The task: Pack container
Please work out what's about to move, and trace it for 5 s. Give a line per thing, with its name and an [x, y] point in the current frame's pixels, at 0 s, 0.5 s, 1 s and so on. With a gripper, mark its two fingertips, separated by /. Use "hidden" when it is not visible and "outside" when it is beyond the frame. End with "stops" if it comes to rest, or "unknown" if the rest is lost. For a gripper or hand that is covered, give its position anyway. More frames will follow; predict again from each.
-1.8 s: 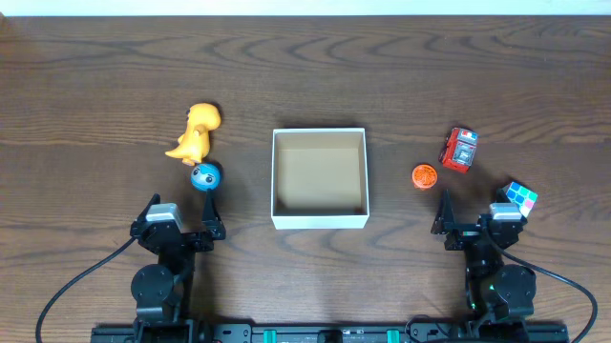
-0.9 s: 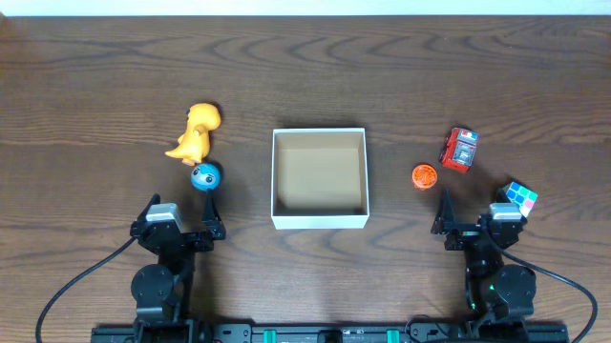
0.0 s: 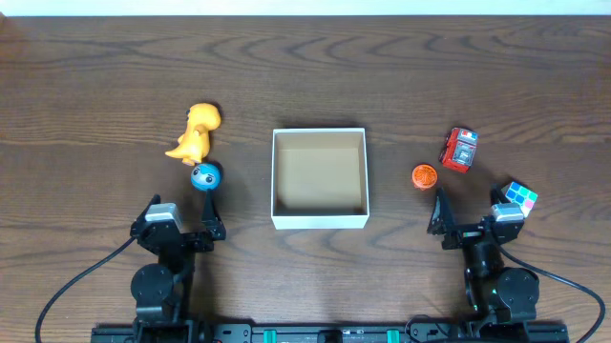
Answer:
white cardboard box: [320, 178] [320, 178] [320, 178] [321, 178] [326, 174] [331, 171] stops
robot's left gripper: [159, 196]/[209, 192] [142, 181]/[197, 174] [148, 178]/[201, 169] stops
robot's right gripper: [440, 189]/[490, 186] [427, 148]/[479, 136] [405, 97]/[419, 93] [340, 130]/[340, 130] [349, 141]/[349, 141] [368, 132]/[368, 132] [360, 133]/[364, 131] [457, 81]/[508, 103] [520, 149]/[557, 186] [500, 180]/[536, 211] [492, 189]/[526, 217]

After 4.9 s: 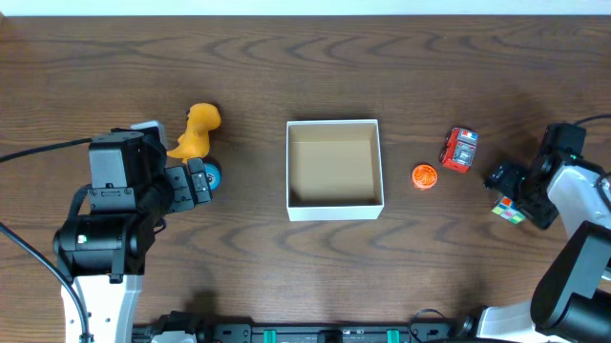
multicolored puzzle cube: [516, 202] [513, 201] [488, 185] [430, 146] [394, 122] hidden hidden [351, 154] [351, 154] hidden hidden
robot's right gripper: [494, 185]/[529, 214] [498, 196]/[519, 212] [497, 194]/[517, 210] [461, 127]/[489, 135] [348, 130]/[377, 129] [344, 146]/[370, 147] [338, 152]/[363, 153] [330, 151]/[368, 153] [333, 135]/[350, 133] [328, 146]/[328, 146] [323, 149]/[323, 149]

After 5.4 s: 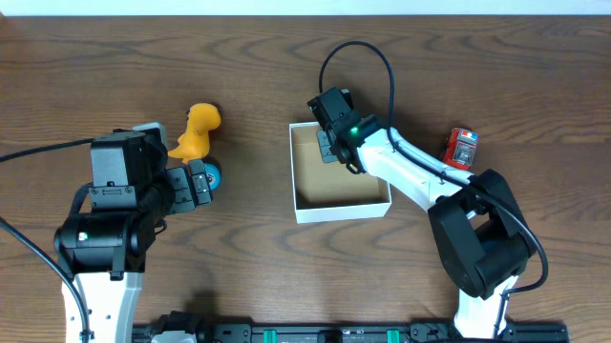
robot's right gripper: [341, 140]/[341, 140] [350, 140]/[350, 140] [348, 141]/[353, 140] [428, 116]/[436, 118] [407, 157]/[414, 159] [390, 154]/[396, 155] [391, 152]/[405, 154] [444, 88]/[486, 106] [455, 116]/[496, 137] [442, 133]/[481, 153] [439, 140]/[474, 158]

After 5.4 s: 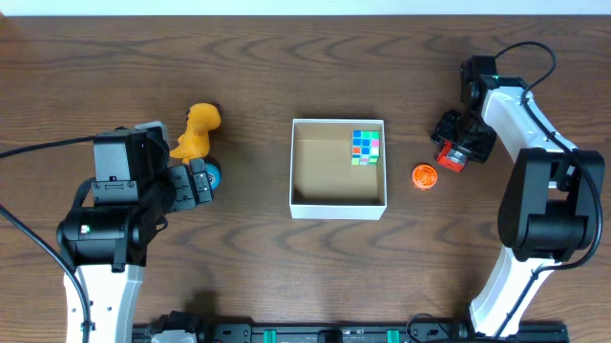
red toy truck: [456, 150] [456, 150] [456, 150] [420, 142] [360, 128] [332, 146] [333, 154] [330, 167] [339, 158] [338, 158] [332, 161]
robot's right gripper: [443, 144]/[469, 157] [444, 145]/[467, 156] [444, 144]/[467, 156] [446, 126]/[470, 137] [359, 122]/[388, 123] [317, 144]/[344, 145] [319, 150]/[346, 153] [317, 164]/[343, 167] [325, 155]/[350, 158] [324, 155]/[349, 158] [314, 155]/[358, 158]

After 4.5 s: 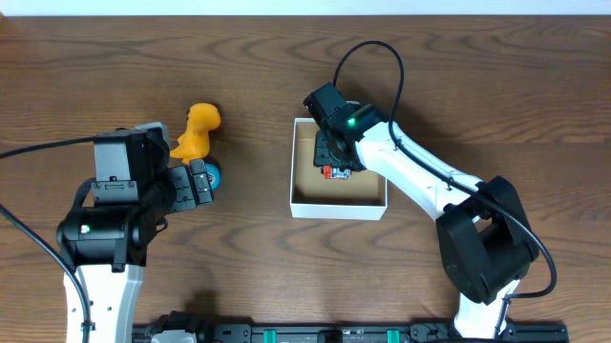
robot's right gripper: [324, 155]/[349, 158] [314, 155]/[358, 158] [316, 145]/[353, 145] [312, 162]/[318, 161] [306, 178]/[311, 176] [310, 175]/[313, 174] [321, 169]/[324, 168] [327, 171]/[331, 170] [320, 170]/[331, 166] [353, 106]/[406, 110] [417, 127]/[461, 149]

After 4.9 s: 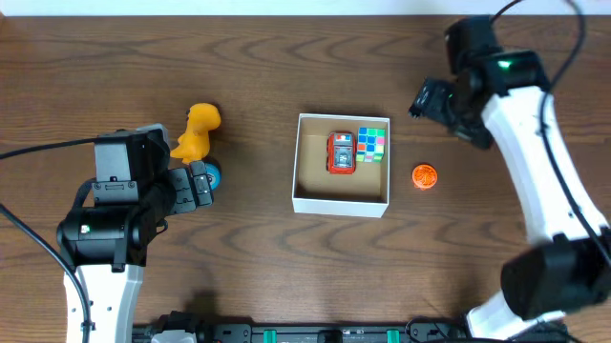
small orange disc: [424, 176] [424, 176] [424, 176] [424, 176] [424, 176] [424, 177] [423, 177] hidden [350, 106] hidden hidden
robot's right gripper: [422, 113]/[467, 136] [409, 158]/[449, 179] [404, 167]/[441, 187] [405, 167]/[441, 187] [405, 171]/[442, 190] [413, 174]/[435, 186] [414, 175]/[433, 185] [421, 153]/[442, 163] [336, 108]/[363, 108] [308, 139]/[331, 136] [307, 140]/[329, 137]

